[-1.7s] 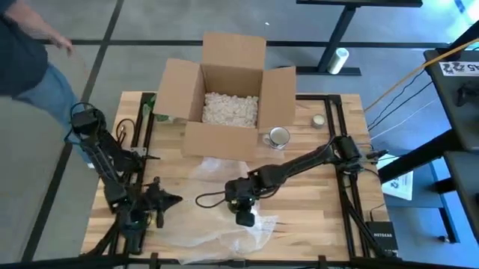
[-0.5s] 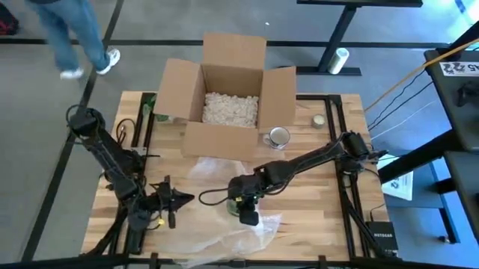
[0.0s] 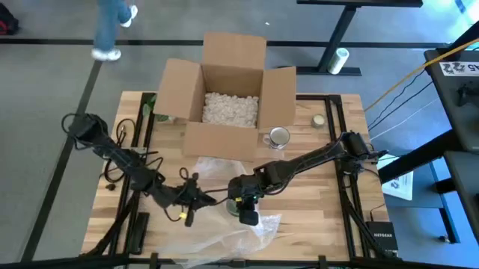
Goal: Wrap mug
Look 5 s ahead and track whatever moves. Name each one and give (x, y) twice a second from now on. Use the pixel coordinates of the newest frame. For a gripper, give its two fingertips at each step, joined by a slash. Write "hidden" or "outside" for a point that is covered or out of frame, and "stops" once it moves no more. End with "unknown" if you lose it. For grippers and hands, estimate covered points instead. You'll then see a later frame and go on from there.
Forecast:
left gripper: (217, 203)/(217, 201) (228, 209)/(229, 206) (231, 210)/(231, 208) (231, 211)/(231, 208) (229, 214)/(230, 211) stops
right gripper: (237, 202)/(239, 208) (237, 202)/(239, 208) (243, 198)/(246, 209) (268, 208)/(267, 224) (269, 221)/(271, 233) (258, 232)/(260, 235) (242, 208)/(245, 213) (261, 211)/(264, 220) (257, 227)/(259, 231) (246, 222)/(248, 224) (233, 211)/(234, 214)

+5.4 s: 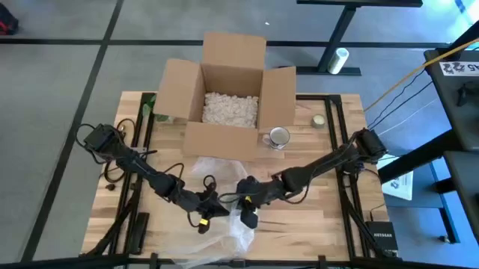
left gripper: (229, 214)/(230, 212) (225, 221)/(226, 219) (230, 215)/(231, 212) (232, 212)/(233, 209) (229, 216)/(230, 213) (217, 217)/(217, 214) (208, 214)/(208, 212) (189, 211)/(189, 209) (183, 208)/(183, 206) (178, 205)/(178, 202) (175, 201)/(175, 199)
right gripper: (228, 205)/(230, 208) (225, 204)/(227, 207) (225, 204)/(226, 207) (229, 202)/(230, 206) (228, 201)/(230, 206) (227, 201)/(228, 205) (230, 199)/(231, 203) (228, 200)/(230, 205) (249, 206)/(251, 210) (271, 211)/(271, 215) (287, 216)/(288, 219)

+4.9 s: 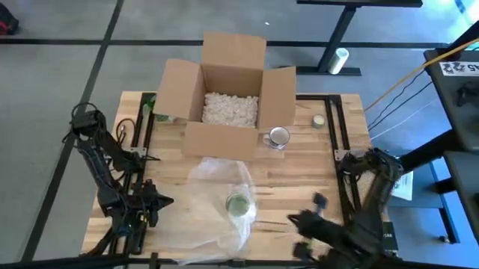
left gripper: (174, 202)/(174, 200) (180, 199)/(180, 196) (187, 195)/(187, 193) (194, 191)/(194, 189) (199, 187)/(199, 184) (187, 194)/(188, 192) (183, 188)/(183, 186) (179, 187)/(180, 185) (175, 191)/(176, 189) (173, 199)/(175, 197) (180, 201)/(181, 199)
right gripper: (287, 216)/(288, 219) (284, 215)/(285, 218) (281, 215)/(282, 217) (276, 214)/(277, 216) (269, 211)/(270, 214) stops

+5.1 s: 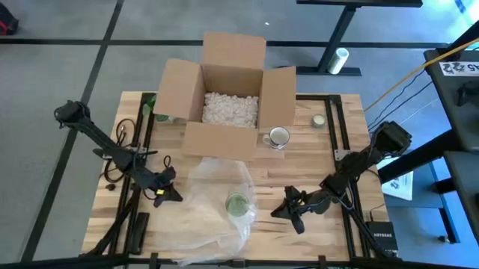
left gripper: (182, 201)/(183, 199) (180, 201)/(181, 199) (185, 194)/(186, 192) (190, 187)/(191, 185) (177, 183)/(180, 180) (178, 187)/(182, 182) (188, 196)/(192, 190) (198, 205)/(203, 197) (212, 201)/(217, 195) (233, 203)/(234, 200) (251, 203)/(252, 201)
right gripper: (271, 214)/(272, 216) (271, 214)/(272, 216) (270, 212)/(271, 214) (269, 211)/(270, 213) (269, 211)/(270, 213) (269, 211)/(270, 213) (269, 211)/(270, 213) (269, 211)/(270, 214) (269, 211)/(269, 213) (263, 206)/(263, 208) (251, 202)/(252, 205)

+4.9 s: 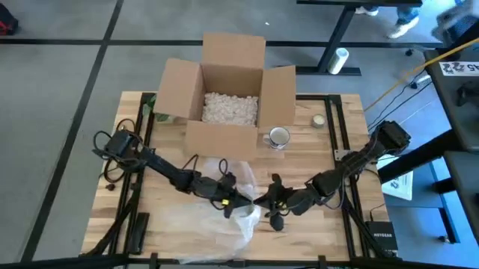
left gripper: (251, 204)/(251, 202) (253, 199)/(254, 196) (254, 197)/(255, 194) (254, 197)/(255, 194) (254, 197)/(255, 194) (253, 197)/(255, 194) (245, 185)/(245, 182) (221, 196)/(222, 193) (226, 218)/(228, 215) (240, 208)/(241, 205) (231, 205)/(233, 200)
right gripper: (253, 201)/(254, 203) (245, 207)/(246, 210) (241, 210)/(242, 213) (239, 210)/(240, 214) (236, 210)/(238, 214) (236, 209)/(237, 214) (241, 209)/(242, 214) (244, 206)/(245, 210) (249, 200)/(249, 203) (248, 202)/(249, 205) (244, 207)/(245, 211)

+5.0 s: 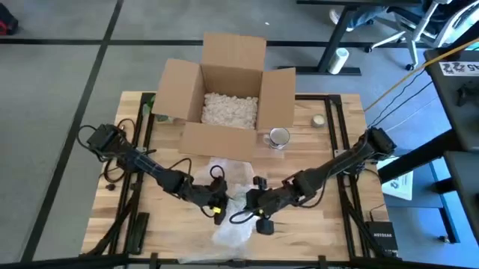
left gripper: (231, 205)/(233, 200) (238, 206)/(239, 203) (238, 205)/(239, 203) (238, 205)/(239, 203) (238, 206)/(238, 203) (233, 209)/(233, 206) (217, 217)/(218, 214) (228, 220)/(228, 217) (236, 213)/(235, 205) stops
right gripper: (244, 207)/(245, 211) (245, 208)/(247, 214) (253, 197)/(254, 208) (252, 200)/(244, 223) (238, 197)/(236, 216) (235, 200)/(236, 213) (234, 200)/(235, 212) (233, 200)/(234, 211) (234, 200)/(235, 212) (232, 195)/(232, 208) (233, 200)/(234, 213)

